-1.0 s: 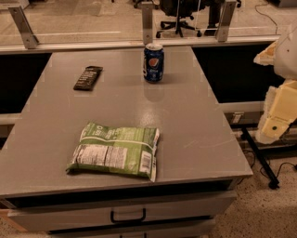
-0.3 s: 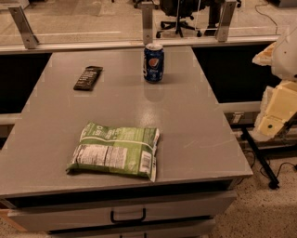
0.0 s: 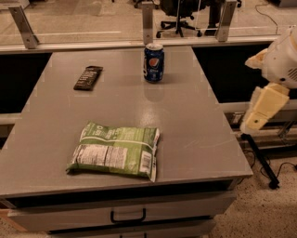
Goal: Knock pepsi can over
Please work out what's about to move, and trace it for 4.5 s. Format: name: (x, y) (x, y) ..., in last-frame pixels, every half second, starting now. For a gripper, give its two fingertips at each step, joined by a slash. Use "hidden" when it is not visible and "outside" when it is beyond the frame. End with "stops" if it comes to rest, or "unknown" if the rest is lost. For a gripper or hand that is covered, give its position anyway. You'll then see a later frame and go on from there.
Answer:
blue Pepsi can: (154, 63) (154, 63) (154, 63) (154, 63) (154, 63) (152, 64) (149, 65) (140, 85) (133, 92) (132, 92)
robot gripper: (245, 131)/(246, 63) (222, 114)/(230, 61) (202, 100)/(213, 58) (183, 91)/(194, 55) (167, 86)/(176, 53) (156, 80)/(161, 48) (153, 70)/(151, 33) (158, 67)/(149, 29) (165, 65)/(157, 25) (176, 61)/(177, 15)

